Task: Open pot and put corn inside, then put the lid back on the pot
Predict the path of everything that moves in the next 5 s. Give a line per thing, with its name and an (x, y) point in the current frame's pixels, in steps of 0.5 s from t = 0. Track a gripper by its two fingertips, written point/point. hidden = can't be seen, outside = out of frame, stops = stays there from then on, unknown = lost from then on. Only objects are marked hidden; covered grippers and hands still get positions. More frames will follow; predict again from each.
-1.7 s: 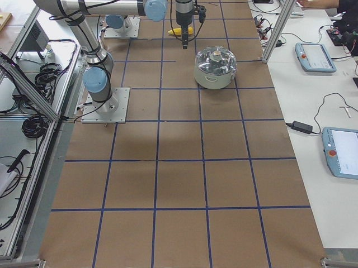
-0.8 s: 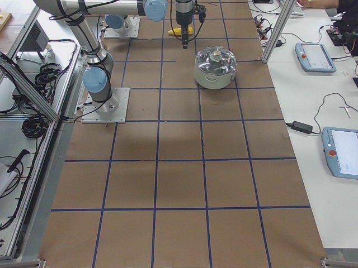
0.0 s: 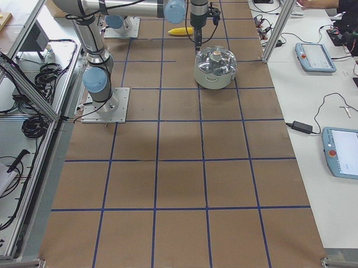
glass pot lid: (216, 60) (216, 60) (216, 60) (216, 60) (216, 60) (211, 54) (204, 47) (197, 46) (188, 47) (185, 47) (185, 47)
robot's left gripper: outside outside outside outside outside outside outside (190, 5)/(190, 12) (187, 19)/(187, 26) (184, 28)/(184, 35) (184, 31)/(184, 36)
robot's right gripper: (197, 40)/(198, 51) (211, 39)/(213, 49) (216, 47)/(219, 57) (215, 51)/(218, 60) (215, 53)/(217, 59) (214, 52)/(216, 57) (208, 41)/(210, 46) (192, 34)/(193, 40) (184, 37)/(185, 43) stops

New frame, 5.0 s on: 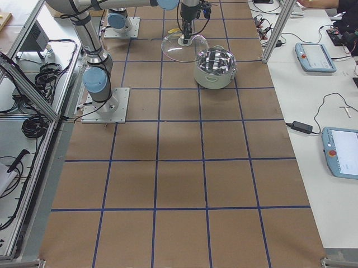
glass pot lid: (185, 47) (184, 47) (184, 47) (184, 49) (184, 54) (183, 56) (182, 56) (181, 56) (189, 52) (200, 48) (211, 44)
yellow corn cob: (181, 31) (187, 30) (193, 28) (199, 30) (206, 36) (213, 42) (215, 52) (215, 63) (215, 66) stops
robot's left gripper: (184, 31)/(184, 36) (187, 29)/(187, 31) (194, 27)/(194, 29) (203, 31)/(203, 33) (210, 36)/(210, 38) (217, 42)/(218, 44) (219, 50)/(220, 51) (217, 50)/(219, 55) (213, 31)/(214, 39) (199, 6)/(200, 14) outside/(188, 2)
robot's right gripper: (184, 38)/(185, 44) (184, 38)/(185, 44) (184, 38)/(185, 44) (184, 38)/(185, 44) (184, 45)/(185, 51) (184, 47)/(185, 53) (182, 47)/(182, 53) (182, 47)/(182, 53) (181, 47)/(182, 53) (190, 42)/(190, 48) (210, 36)/(212, 41)

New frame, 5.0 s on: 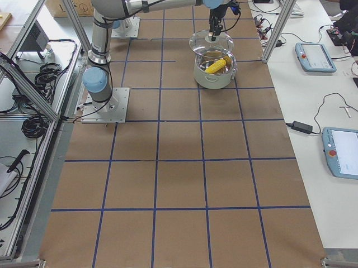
glass pot lid: (211, 44) (212, 50) (213, 56) (214, 58) stops
robot's right gripper: (210, 36)/(213, 41) (216, 45)/(219, 50) (214, 50)/(216, 55) (214, 51)/(217, 56) (215, 52)/(218, 57) (216, 52)/(218, 57) (216, 52)/(219, 57) (216, 48)/(220, 57) (210, 38)/(215, 48) (190, 34)/(193, 44) (186, 35)/(189, 45)

